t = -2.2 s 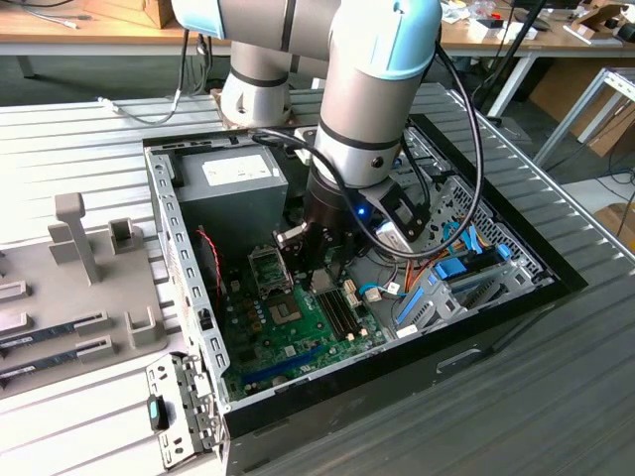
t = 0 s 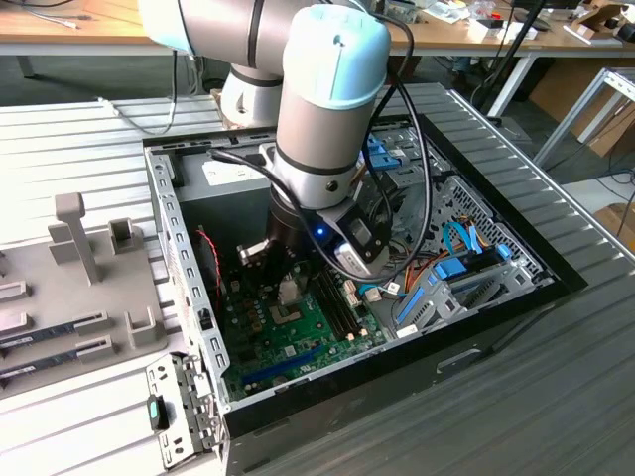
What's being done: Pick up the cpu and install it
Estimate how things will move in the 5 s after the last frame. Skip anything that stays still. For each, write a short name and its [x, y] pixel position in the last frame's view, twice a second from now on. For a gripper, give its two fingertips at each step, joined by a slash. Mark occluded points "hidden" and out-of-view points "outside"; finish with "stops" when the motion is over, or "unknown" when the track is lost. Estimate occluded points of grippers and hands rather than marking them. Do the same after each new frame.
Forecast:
square silver CPU: [289, 292] [288, 295] [287, 298] [287, 301] [287, 302] [287, 304] stops
gripper: [301, 290]/[275, 297] [300, 293]/[274, 301] [300, 296]/[274, 304] [300, 299]/[274, 307] [300, 301]/[274, 309] [300, 303]/[274, 310] stops

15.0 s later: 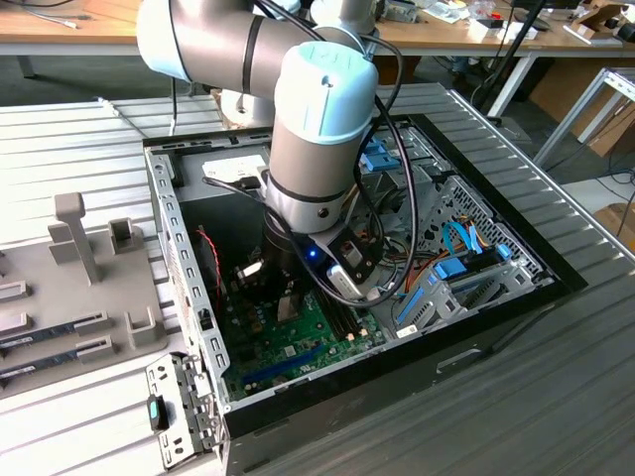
gripper: [293, 305]/[273, 311] [293, 307]/[272, 313] [292, 308]/[272, 314] [292, 308]/[272, 314] [294, 308]/[270, 315] [295, 306]/[270, 313] [295, 303]/[271, 310] [296, 301]/[271, 308] [290, 297]/[272, 302] [280, 297]/[278, 298] [277, 298]/[277, 298]

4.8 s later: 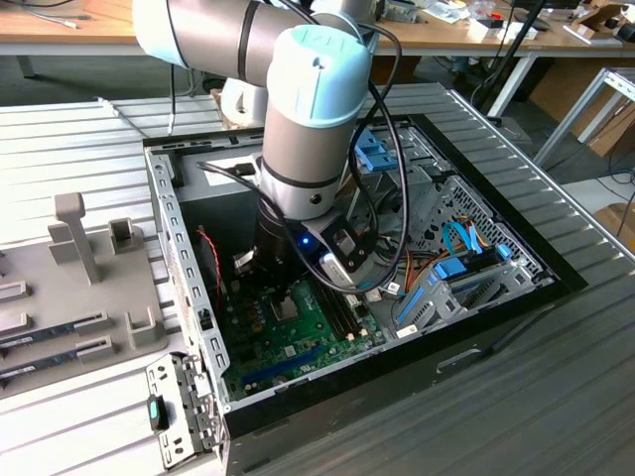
gripper: [278, 297]/[277, 298] [277, 299]/[277, 299] [277, 300]/[276, 300] [277, 301]/[276, 301] [277, 301]/[276, 301] [276, 299]/[276, 299] [280, 297]/[280, 297] [284, 295]/[283, 296] [291, 293]/[291, 293] [298, 290]/[298, 290] [304, 286]/[304, 286]

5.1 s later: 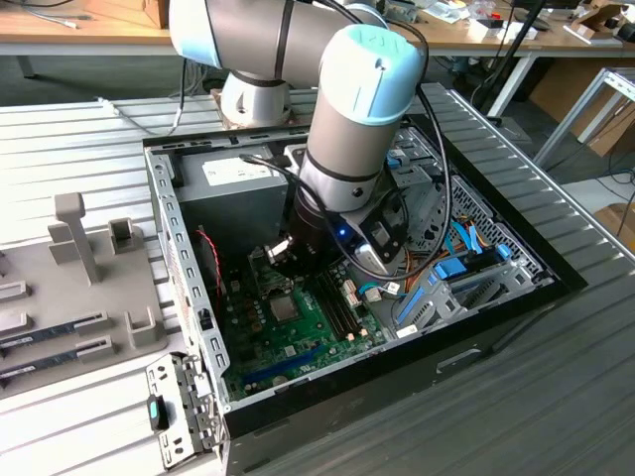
gripper: [305, 285]/[304, 285] [308, 278]/[307, 278] [308, 277]/[308, 277] [308, 277]/[308, 277] [309, 268]/[309, 268] [311, 254]/[311, 254] [308, 253]/[308, 253] [306, 255]/[305, 255] [305, 253]/[305, 253] stops

